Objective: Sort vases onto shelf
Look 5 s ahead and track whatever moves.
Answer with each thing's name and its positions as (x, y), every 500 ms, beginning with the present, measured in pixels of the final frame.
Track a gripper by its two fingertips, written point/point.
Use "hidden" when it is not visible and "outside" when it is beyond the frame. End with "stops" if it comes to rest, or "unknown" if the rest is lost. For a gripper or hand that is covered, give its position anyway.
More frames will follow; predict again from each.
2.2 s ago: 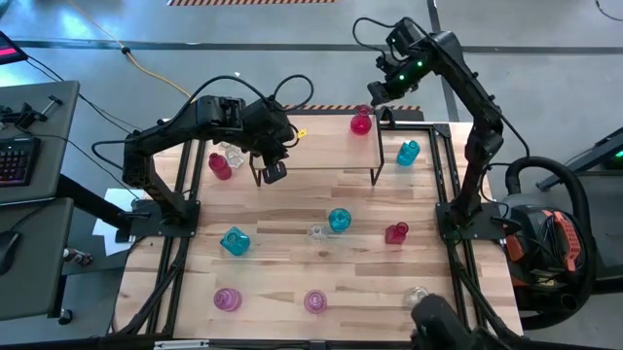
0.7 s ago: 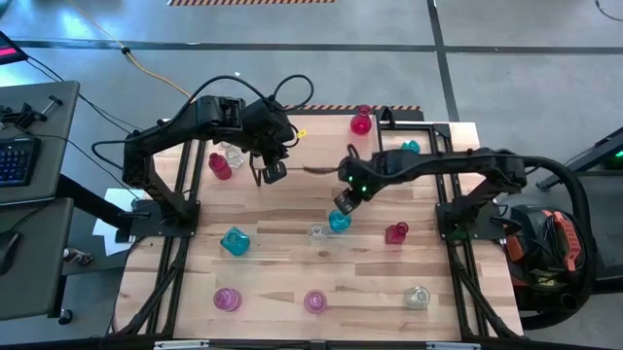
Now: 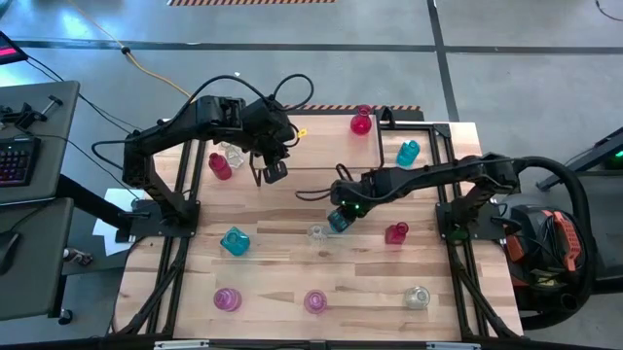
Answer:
round teal glass vase: (340, 220) (340, 220) (342, 215) (344, 211) (342, 209) (341, 206) (339, 194) (337, 178) (337, 152) (335, 134) (334, 126)
robot's right gripper: (341, 217)/(346, 213) (340, 217)/(345, 214) (345, 215)/(345, 215) (347, 207)/(347, 207) (346, 203)/(346, 203) (343, 202)/(343, 202) (342, 191)/(342, 191) (342, 173)/(342, 173) (341, 145)/(341, 145) (341, 125)/(341, 125) (341, 118)/(341, 118)

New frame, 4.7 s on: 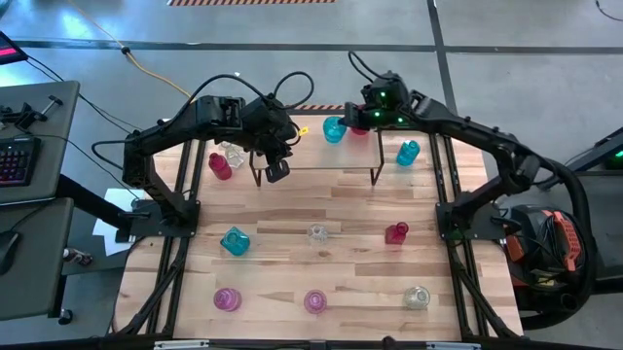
robot's right gripper: (339, 122)/(339, 122) (339, 117)/(339, 117) (339, 115)/(339, 115) (339, 114)/(339, 114) (338, 111)/(340, 112) (339, 107)/(341, 108) (349, 138)/(352, 138) (341, 176)/(344, 174) (327, 211)/(330, 208) (319, 227)/(321, 224) (318, 230)/(320, 228)

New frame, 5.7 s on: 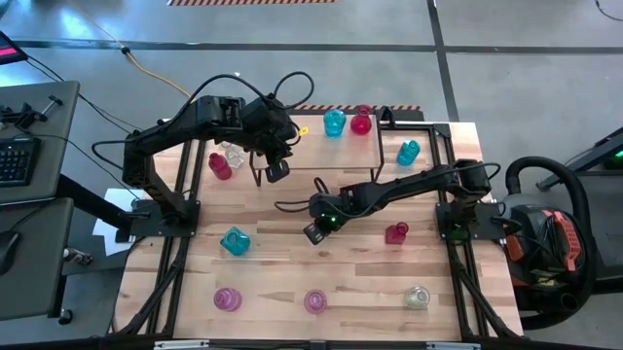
clear faceted glass vase: (317, 234) (317, 225) (316, 216) (329, 196) (348, 187) (338, 170) (321, 150) (307, 132) (303, 123) stops
robot's right gripper: (318, 231)/(318, 230) (321, 227)/(321, 227) (319, 207)/(319, 207) (329, 187)/(329, 187) (352, 183)/(352, 183) (352, 165)/(352, 165) (330, 145)/(330, 145) (311, 121)/(311, 121) stops

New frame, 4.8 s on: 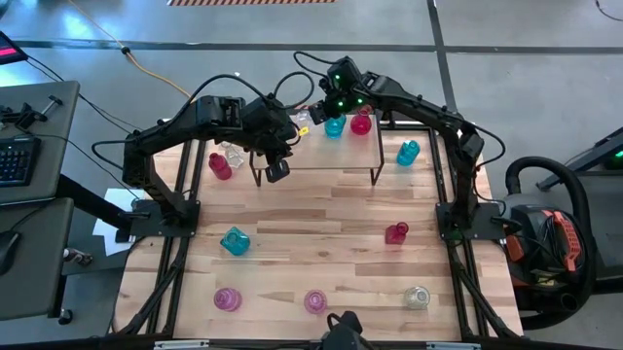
robot's right gripper: (312, 116)/(312, 116) (309, 117)/(309, 117) (309, 116)/(309, 116) (308, 116)/(309, 115) (307, 115)/(308, 114) (302, 121)/(303, 120) (302, 124)/(304, 123) (299, 126)/(301, 126) (298, 126)/(301, 126) (296, 130)/(299, 131) (303, 126)/(306, 127)

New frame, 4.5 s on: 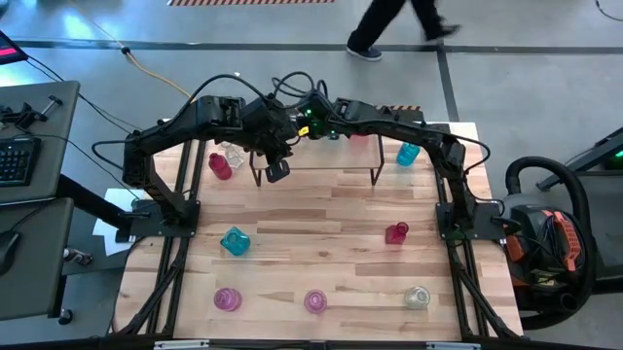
robot's right gripper: (296, 130)/(299, 131) (303, 126)/(306, 127) (302, 127)/(305, 128) (303, 129)/(306, 130) (329, 133)/(332, 134) (355, 124)/(358, 124) (360, 115)/(363, 114) (384, 120)/(386, 119) (398, 149)/(399, 147) (398, 161)/(399, 159) (398, 169)/(399, 166)

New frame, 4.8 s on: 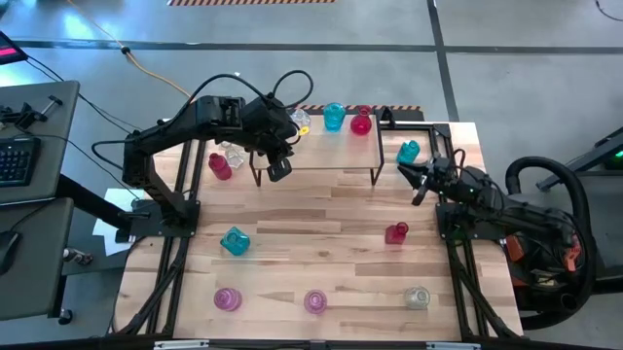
robot's left gripper: (291, 149)/(292, 152) (291, 149)/(292, 152) (291, 149)/(292, 152) (292, 148)/(293, 152) (281, 162)/(283, 165) (257, 189)/(259, 192) (228, 211)/(230, 214) (220, 230)/(225, 236) (225, 232)/(230, 238) (230, 230)/(232, 233) (232, 229)/(233, 230)

